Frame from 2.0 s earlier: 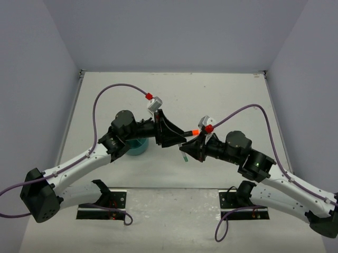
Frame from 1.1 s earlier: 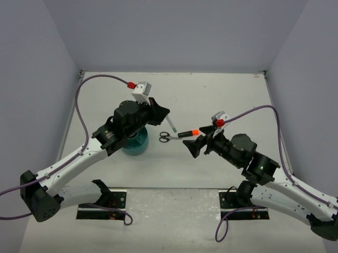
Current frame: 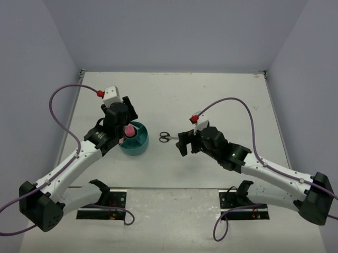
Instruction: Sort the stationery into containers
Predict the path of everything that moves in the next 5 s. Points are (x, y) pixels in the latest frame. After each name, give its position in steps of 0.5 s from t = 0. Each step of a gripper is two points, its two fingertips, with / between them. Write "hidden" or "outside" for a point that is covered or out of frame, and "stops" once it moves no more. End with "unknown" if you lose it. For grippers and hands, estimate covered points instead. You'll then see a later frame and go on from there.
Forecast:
black highlighter with green cap: hidden (217, 143) (215, 143) (211, 144) (206, 145) (201, 142) (192, 140) (183, 142) (180, 142) (155, 126) (142, 124)
robot's left gripper: (119, 111)/(132, 107) (110, 109)/(129, 104) (118, 116)/(138, 115) (121, 117)/(141, 117) (122, 117)/(142, 118) (130, 117)/(148, 120) (164, 126)/(175, 131) (179, 128)/(185, 130) (181, 126)/(182, 126) (154, 110)/(154, 110) (134, 109)/(135, 109)
robot's right gripper: (177, 143)/(193, 135) (187, 131)/(204, 136) (207, 134)/(224, 139) (204, 137)/(215, 140) (205, 144)/(211, 145) (204, 145)/(206, 145) (190, 134)/(193, 133) (180, 142)/(183, 140) (177, 141)/(182, 139) (183, 138)/(200, 132) (183, 142)/(200, 136)

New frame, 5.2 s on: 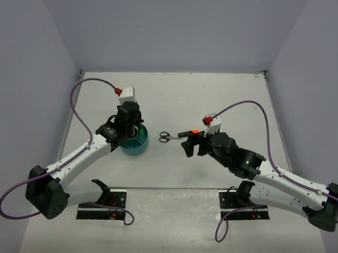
black highlighter with green cap: (139, 126) (143, 133) stops
black highlighter with orange cap: (189, 134) (189, 134) (189, 134) (189, 133) (183, 126) (169, 106) stops
robot's left gripper: (136, 111)/(137, 111) (127, 115)/(146, 113) (141, 118)/(157, 121) (138, 124)/(154, 128) (135, 126)/(152, 130) (137, 126)/(153, 131) (128, 123)/(146, 127) (124, 127)/(142, 130) (123, 128)/(141, 133) (125, 129)/(142, 134) (126, 130)/(143, 135)
robot's right gripper: (182, 143)/(199, 137) (182, 142)/(199, 138) (186, 137)/(201, 130) (190, 136)/(200, 125) (193, 135)/(196, 131) (190, 136)/(195, 131) (167, 108)/(180, 99) (169, 98)/(185, 98) (162, 94)/(178, 96) (164, 97)/(175, 109) (163, 96)/(170, 110)

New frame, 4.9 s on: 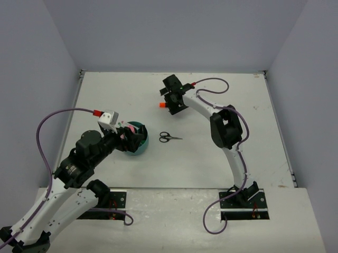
robot's right gripper: (163, 96)/(170, 110) (155, 84)/(158, 88) (158, 89)/(163, 97) (158, 94)/(168, 107) (161, 94)/(170, 106) (161, 92)/(175, 94) (174, 105)/(182, 94) (178, 108)/(180, 95) (177, 108)/(177, 99) (177, 113)/(176, 103) (178, 114)/(176, 103)

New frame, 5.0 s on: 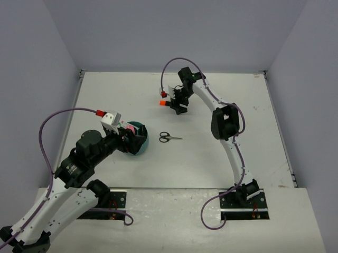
black highlighter with orange cap: (169, 104) (169, 104) (169, 104) (168, 104) (168, 106) (168, 108) (171, 110) (174, 113) (168, 110) (167, 114) (162, 118)
robot's left gripper: (129, 130)/(145, 137) (131, 130)/(147, 137) (130, 130)/(147, 136) (129, 130)/(146, 135) (128, 130)/(146, 135) (127, 129)/(144, 135) (122, 127)/(140, 132) (120, 127)/(139, 131) (135, 119)/(150, 115) (158, 114)/(168, 108) (165, 111)/(166, 111)
robot's right gripper: (178, 114)/(177, 104) (176, 111)/(176, 99) (176, 114)/(176, 105) (175, 111)/(176, 103) (176, 109)/(176, 106) (176, 111)/(176, 108) (179, 114)/(179, 111) (181, 119)/(183, 116) (175, 119)/(177, 116) (171, 125)/(174, 122) (169, 127)/(172, 123)

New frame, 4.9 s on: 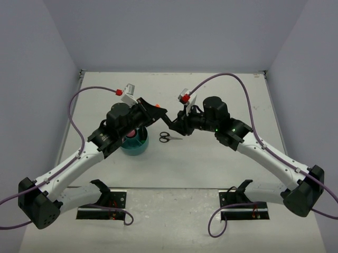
black highlighter with orange cap: (165, 117) (146, 122) hidden hidden (141, 137) stops
robot's left gripper: (165, 111)/(166, 110) (148, 110)/(150, 110) (140, 121)/(142, 121) (139, 128)/(143, 128) (138, 124)/(152, 124) (119, 116)/(140, 115) (107, 130)/(128, 131) stops
robot's right gripper: (170, 126)/(172, 123) (174, 132)/(188, 120) (180, 131)/(196, 122) (179, 132)/(194, 123) (176, 135)/(190, 124) (171, 133)/(175, 130) (169, 135)/(172, 132) (167, 134)/(170, 131) (162, 130)/(165, 128) (163, 133)/(166, 131) (166, 133)/(166, 133)

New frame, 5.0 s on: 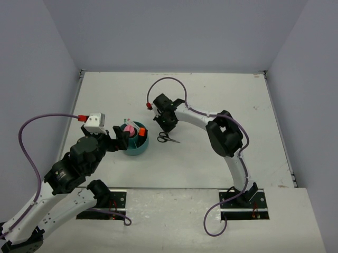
black-handled scissors: (168, 139) (173, 140) (167, 134) (162, 134) hidden hidden hidden (121, 139) stops
robot's left gripper: (108, 130)/(129, 131) (131, 132)/(148, 134) (151, 128)/(162, 129) (162, 126)/(162, 126) (118, 122)/(118, 122) (115, 131)/(116, 131) (116, 135)/(126, 129) (109, 126)/(128, 118) (104, 118)/(124, 111) (83, 119)/(102, 109) (68, 134)/(88, 123)
robot's right gripper: (167, 134)/(167, 134) (173, 135)/(173, 135) (166, 126)/(166, 126) (163, 127)/(174, 121) (176, 128)/(193, 121) (177, 129)/(194, 122) (179, 134)/(195, 127) (188, 128)/(206, 122) (228, 121)/(249, 123) (245, 130)/(267, 133) (257, 136)/(279, 139)

